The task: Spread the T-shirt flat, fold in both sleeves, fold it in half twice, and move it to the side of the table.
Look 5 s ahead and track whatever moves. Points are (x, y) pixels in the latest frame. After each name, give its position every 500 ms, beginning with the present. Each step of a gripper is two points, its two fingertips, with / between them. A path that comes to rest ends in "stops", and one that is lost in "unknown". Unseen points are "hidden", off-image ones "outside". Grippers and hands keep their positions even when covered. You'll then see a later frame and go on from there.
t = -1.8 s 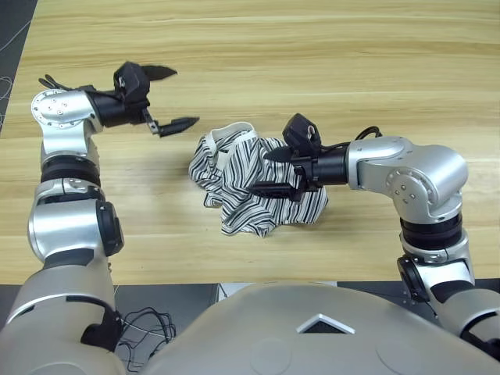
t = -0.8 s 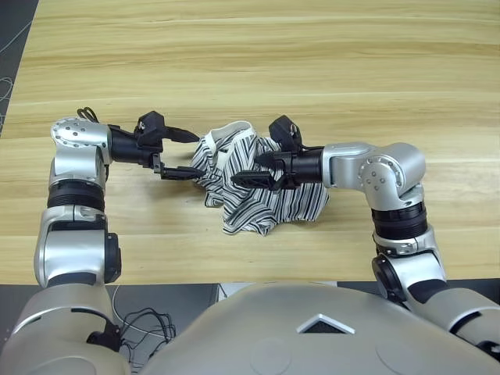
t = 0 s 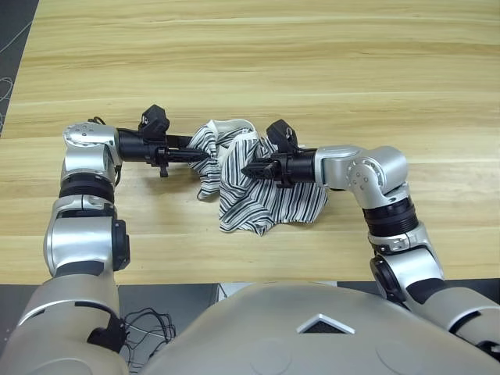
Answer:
striped T-shirt: (255, 178) (256, 164) (251, 120) (244, 66) hidden hidden (232, 125) (232, 139) (232, 154) (231, 148) (215, 149)
left gripper: (206, 146)/(211, 156) (197, 126)/(201, 133) (192, 113)/(195, 119) outside outside outside (191, 195)/(190, 199) (202, 208)/(197, 218) (218, 209)/(212, 224) (222, 160)/(220, 174) (196, 159)/(195, 172)
right gripper: (248, 166)/(241, 170) (276, 141)/(271, 144) (294, 125)/(290, 128) outside outside outside (325, 148)/(324, 154) (323, 171)/(325, 179) (320, 178)/(322, 186) (317, 135)/(316, 144) (293, 157)/(295, 165)

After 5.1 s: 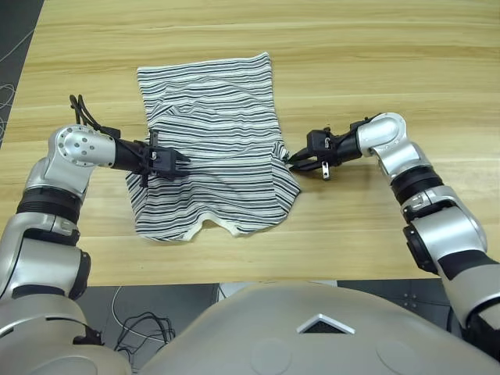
striped T-shirt: (211, 150) (211, 150) (209, 151) (209, 151) (209, 151) (209, 151) (209, 154) (209, 172) (209, 177) (241, 163) (246, 157)
left gripper: (191, 160)/(190, 173) (190, 161)/(188, 174) (188, 163)/(187, 176) (188, 163)/(187, 176) (188, 163)/(187, 176) (188, 163)/(187, 176) (189, 168)/(187, 180) (194, 190)/(191, 202) (198, 174)/(195, 191) (209, 148)/(208, 166) (221, 179)/(218, 191)
right gripper: (287, 161)/(289, 169) (287, 159)/(288, 173) (292, 154)/(293, 177) (276, 153)/(278, 172) (281, 157)/(283, 162) (305, 157)/(306, 162) (296, 167)/(296, 177) (278, 156)/(279, 173) (264, 148)/(264, 166) (302, 133)/(301, 151) (300, 134)/(300, 153)

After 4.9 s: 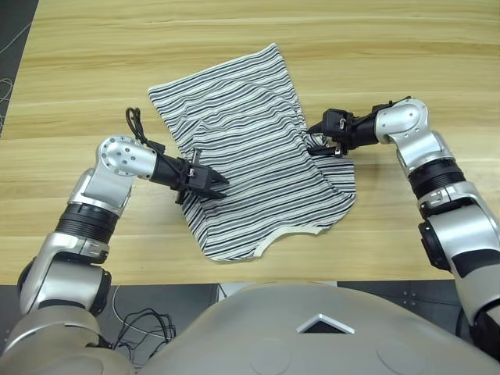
striped T-shirt: (252, 158) (224, 153) (218, 155) (223, 155) (229, 156) (233, 156) stops
left gripper: (230, 183)/(227, 195) (185, 163)/(183, 176) (177, 172)/(174, 184) (169, 176)/(169, 188) (161, 180)/(163, 193) (151, 183)/(155, 195) (142, 183)/(148, 194) (149, 191)/(153, 200) (152, 191)/(156, 194) (155, 183)/(158, 186) (158, 178)/(162, 181)
right gripper: (306, 132)/(307, 152) (273, 141)/(271, 160) (278, 134)/(276, 152) (297, 131)/(294, 150) (317, 128)/(312, 147) (332, 126)/(326, 146) (330, 129)/(324, 149) (327, 132)/(322, 152) (326, 133)/(321, 153) (322, 135)/(320, 155) (319, 137)/(318, 157)

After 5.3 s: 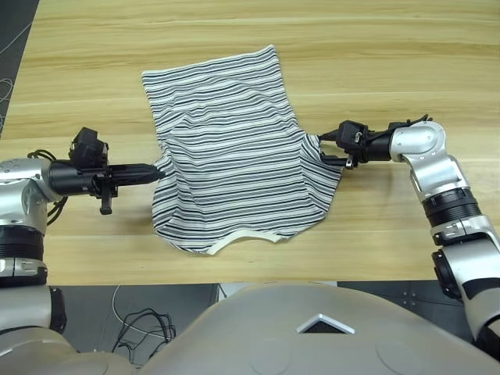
left gripper: (161, 171)/(166, 174) (207, 176)/(211, 180) (220, 167)/(221, 181) (214, 147)/(213, 167) (160, 37)/(173, 59) (164, 45)/(177, 67) (168, 48)/(180, 69) (170, 51)/(181, 72) (172, 54)/(183, 75) (175, 58)/(186, 80) (178, 66)/(188, 88)
right gripper: (317, 138)/(318, 158) (316, 139)/(316, 159) (314, 140)/(315, 161) (318, 130)/(316, 150) (345, 135)/(337, 156) (340, 148)/(331, 166) (334, 165)/(330, 174) (330, 159)/(326, 164) (307, 163)/(304, 169) (280, 176)/(278, 183) (275, 164)/(277, 173)

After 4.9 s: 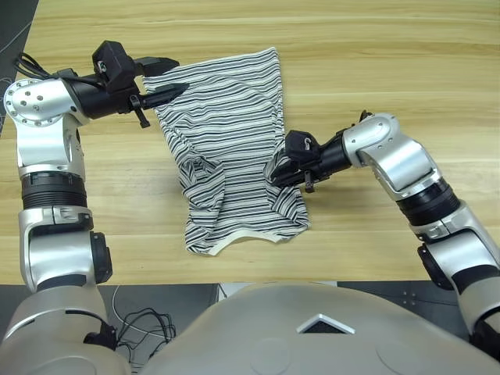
striped T-shirt: (230, 151) (230, 151) (230, 152) (230, 152) (230, 152) (230, 152) (230, 151) (231, 150) (236, 165) (234, 152) (232, 141)
left gripper: (180, 63)/(189, 85) (173, 76)/(184, 100) (165, 171)/(161, 200) (175, 210)/(165, 240) (198, 210)/(187, 240) (216, 212)/(205, 238) (214, 218)/(209, 230) (209, 211)/(206, 216) (193, 210)/(187, 220) (182, 172)/(179, 183) (172, 122)/(175, 131)
right gripper: (270, 175)/(273, 184) (296, 120)/(296, 132) (308, 153)/(316, 176) (307, 174)/(317, 200) (298, 187)/(307, 211) (292, 200)/(299, 220) (293, 210)/(298, 220) (303, 202)/(306, 207) (323, 179)/(327, 189) (313, 124)/(314, 136) (292, 89)/(290, 98)

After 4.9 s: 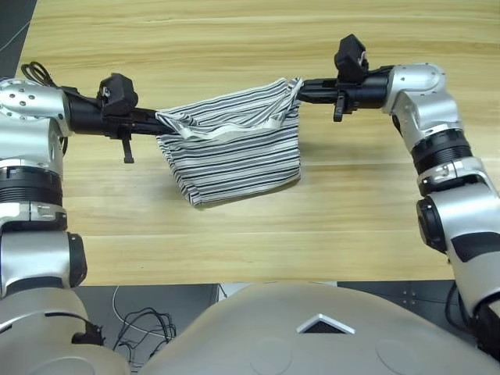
striped T-shirt: (232, 141) (230, 141) (230, 141) (230, 141) (230, 141) (235, 135) (236, 151) stops
left gripper: (172, 120)/(175, 130) (172, 129)/(175, 136) (163, 92)/(171, 105) (155, 55)/(167, 74) (199, 121)/(201, 140) (219, 133)/(211, 145) (212, 122)/(200, 128) (183, 5)/(180, 21) (182, 95)/(178, 110) (191, 106)/(187, 121) (192, 116)/(187, 130)
right gripper: (296, 85)/(295, 95) (274, 105)/(273, 112) (279, 89)/(274, 97) (284, 72)/(274, 83) (289, 91)/(283, 105) (297, 114)/(296, 134) (279, 187)/(285, 205) (302, 158)/(309, 179) (274, 145)/(277, 164) (281, 150)/(283, 168) (286, 158)/(288, 176)

